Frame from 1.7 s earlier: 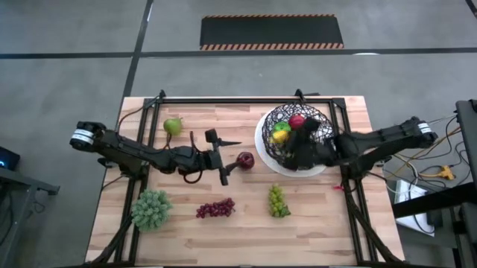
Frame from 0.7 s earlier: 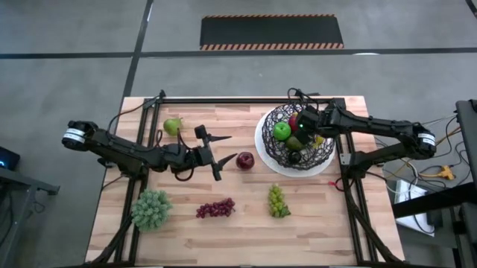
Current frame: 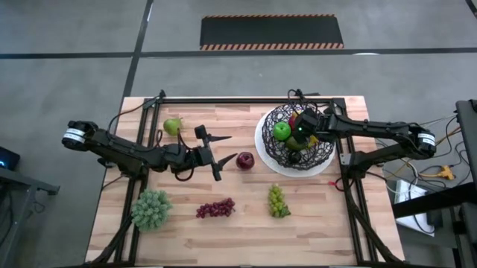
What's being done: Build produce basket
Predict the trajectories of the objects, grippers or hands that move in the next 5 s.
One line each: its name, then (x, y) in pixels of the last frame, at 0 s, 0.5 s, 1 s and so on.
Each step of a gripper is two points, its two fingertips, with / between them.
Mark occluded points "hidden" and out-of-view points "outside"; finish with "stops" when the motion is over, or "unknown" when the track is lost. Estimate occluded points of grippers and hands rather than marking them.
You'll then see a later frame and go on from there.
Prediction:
robot's left gripper: (232, 137)/(237, 152) (232, 137)/(237, 152) (232, 137)/(237, 152) (233, 139)/(238, 154) (239, 148)/(243, 163) (249, 157)/(251, 171) (250, 156)/(252, 167) (249, 154)/(252, 163) (248, 155)/(249, 160) stops
robot's right gripper: (306, 120)/(310, 118) (305, 118)/(310, 115) (303, 118)/(312, 114) (299, 120)/(307, 114) (292, 153)/(297, 143) (294, 173)/(296, 161) (290, 181)/(290, 169) (295, 170)/(295, 159) stops

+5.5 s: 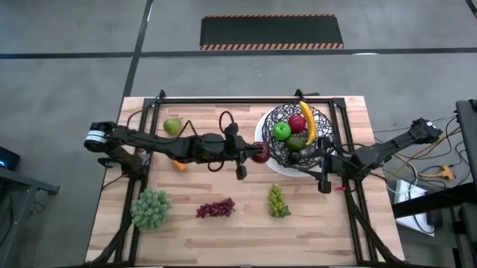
dark red apple: (260, 153) (271, 146) (278, 140) (282, 140) (280, 142) (281, 145) stops
robot's left gripper: (261, 148)/(261, 148) (273, 141)/(273, 141) (280, 135)/(280, 135) (286, 134)/(286, 134) (283, 137)/(283, 137) (282, 137)/(282, 138) (281, 135)/(283, 139) (284, 153)/(284, 157) (266, 164)/(266, 169) (255, 159)/(256, 164) (255, 157)/(255, 162)
robot's right gripper: (302, 168)/(302, 157) (301, 155)/(302, 145) (311, 148)/(313, 138) (319, 148)/(320, 137) (319, 148)/(320, 137) (319, 148)/(320, 137) (318, 148)/(320, 137) (316, 149)/(317, 139) (303, 148)/(304, 143) (291, 141)/(291, 141) (282, 143)/(282, 143)

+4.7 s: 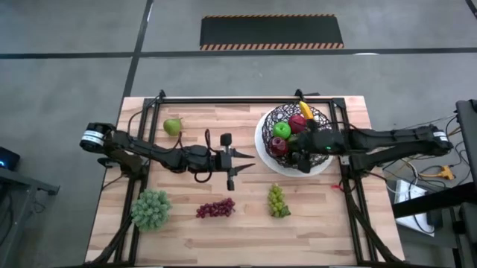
robot's right gripper: (287, 144)/(287, 144) (280, 141)/(280, 141) (277, 141)/(277, 141) (276, 141)/(276, 141) (279, 143)/(279, 143) (280, 149)/(280, 149) (280, 146)/(280, 146) (281, 143)/(281, 143) (283, 151)/(283, 151) (285, 181)/(285, 180) (287, 193)/(287, 193)

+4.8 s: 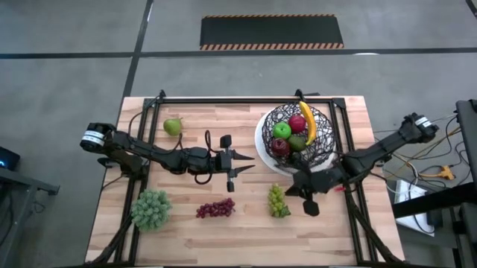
green grape bunch: (278, 202) (278, 202) (278, 202) (278, 202) (277, 202) (277, 203) (287, 165) (304, 141) (310, 137) stops
robot's left gripper: (255, 159)/(255, 164) (255, 159)/(255, 164) (255, 159)/(255, 164) (255, 159)/(255, 164) (255, 160)/(255, 165) (255, 158)/(256, 163) (245, 147)/(246, 153) stops
robot's right gripper: (285, 194)/(285, 194) (291, 203)/(291, 203) (290, 220)/(291, 210) (282, 222)/(286, 209) (283, 215)/(283, 214) (283, 212)/(283, 212) (286, 181)/(286, 181) (310, 140)/(310, 140) (313, 143)/(313, 143) (314, 143)/(314, 143) (310, 138)/(312, 137)

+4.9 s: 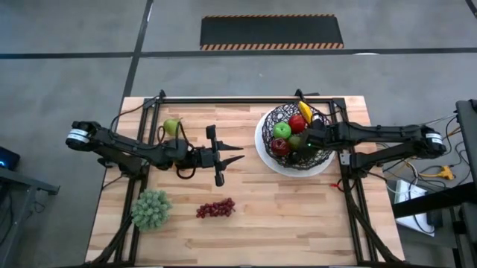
robot's left gripper: (244, 149)/(244, 155) (244, 149)/(244, 155) (244, 149)/(244, 155) (244, 150)/(244, 155) (241, 165)/(242, 170) (235, 165)/(236, 169) (193, 160)/(194, 164) (177, 154)/(174, 164) (178, 153)/(173, 164) (178, 156)/(173, 165) (187, 154)/(184, 161)
robot's right gripper: (311, 138)/(312, 138) (308, 137)/(313, 134) (300, 133)/(307, 129) (296, 130)/(302, 125) (290, 150)/(293, 143) (292, 166)/(294, 158) (292, 170)/(294, 163) (290, 172)/(292, 165) stops

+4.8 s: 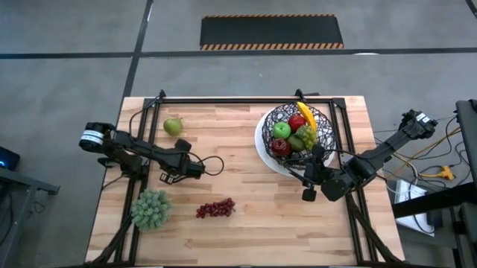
orange mango: hidden hidden hidden (259, 162) (268, 163) (274, 166) (275, 167) (275, 164) (276, 157) (298, 146) (306, 148)
robot's left gripper: (178, 156)/(175, 163) (213, 146)/(212, 154) (246, 150)/(247, 160) (259, 156)/(260, 166) (269, 158)/(270, 168) (275, 161)/(276, 172) (275, 160)/(277, 173) (270, 157)/(272, 176) (251, 150)/(253, 170) stops
robot's right gripper: (290, 172)/(292, 165) (288, 175)/(289, 168) (281, 180)/(283, 168) (279, 176)/(283, 159) (278, 175)/(282, 158) (277, 172)/(281, 156) (278, 170)/(280, 161) (278, 172)/(280, 163) (279, 162)/(282, 154) (306, 152)/(309, 145) (313, 155)/(317, 149)

